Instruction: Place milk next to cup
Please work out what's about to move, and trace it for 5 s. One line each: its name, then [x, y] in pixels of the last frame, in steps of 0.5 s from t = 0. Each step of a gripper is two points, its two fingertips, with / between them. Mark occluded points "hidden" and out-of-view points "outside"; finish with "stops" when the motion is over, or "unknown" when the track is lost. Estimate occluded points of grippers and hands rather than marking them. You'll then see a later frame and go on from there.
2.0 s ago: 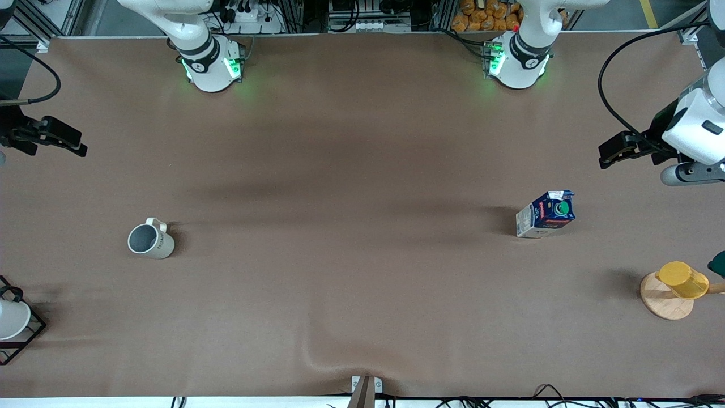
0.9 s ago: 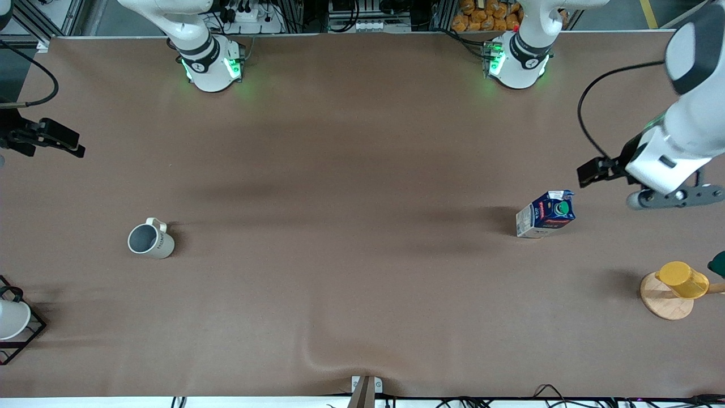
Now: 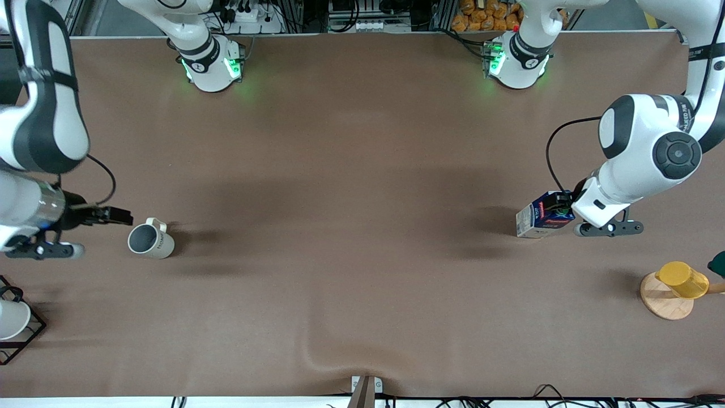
blue and white milk carton: [546, 213] [547, 215] [549, 217] [561, 222] [562, 220] [558, 218] [557, 216] [558, 214] stops
light grey mug: [151, 239] [151, 239] [151, 239] [152, 241] [163, 261] [236, 255] [298, 252] [334, 248] [357, 238] [380, 229] [398, 222]
robot's left gripper: [548, 210]/[583, 209] [544, 209]/[576, 207] [550, 212]/[568, 212] [566, 212]/[584, 211] [567, 206]/[585, 206] [566, 203]/[584, 204] [562, 203]/[580, 203] [566, 199]/[584, 200] stops
robot's right gripper: [92, 221]/[129, 221] [127, 240]/[159, 239] [144, 239]/[171, 238] [158, 240]/[163, 239] [165, 255]/[167, 254] [225, 250]/[226, 249] [301, 230]/[302, 229] [338, 227]/[338, 226] [374, 214]/[375, 213] [391, 208]/[391, 207] [389, 213]/[397, 199]

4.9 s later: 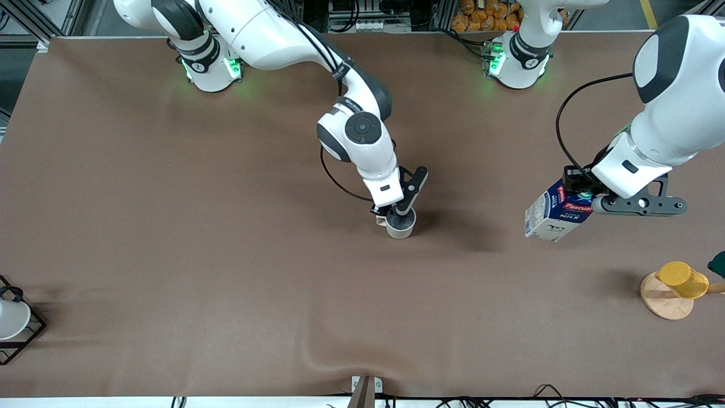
blue and white milk carton: [560, 210] [549, 207] [538, 200] [494, 189] [434, 167] [410, 169] [400, 174] [401, 179] stops
robot's left gripper: [567, 195]/[585, 196] [558, 192]/[576, 193] [548, 184]/[566, 186] [503, 172]/[521, 173] [436, 149]/[453, 150] [406, 157]/[421, 156] [388, 164]/[403, 162] [389, 172]/[403, 169] [392, 177]/[406, 175] [384, 180]/[413, 175] [401, 181]/[438, 173]
robot's right gripper: [390, 212]/[396, 200] [386, 220]/[402, 193] [340, 232]/[365, 208] [244, 250]/[279, 231] [137, 230]/[177, 220] [72, 196]/[115, 191] [59, 166]/[103, 166] [47, 148]/[93, 150] [37, 142]/[83, 145] stops

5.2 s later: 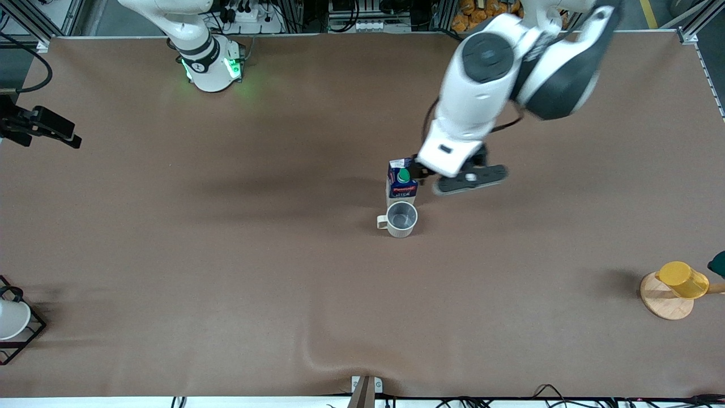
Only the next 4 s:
robot's left gripper: [421, 183]/[459, 174] [512, 194]/[555, 183] [549, 194]/[595, 186] [560, 188]/[607, 182] [584, 176]/[633, 172] [602, 163]/[653, 162] [602, 158]/[652, 156] stops

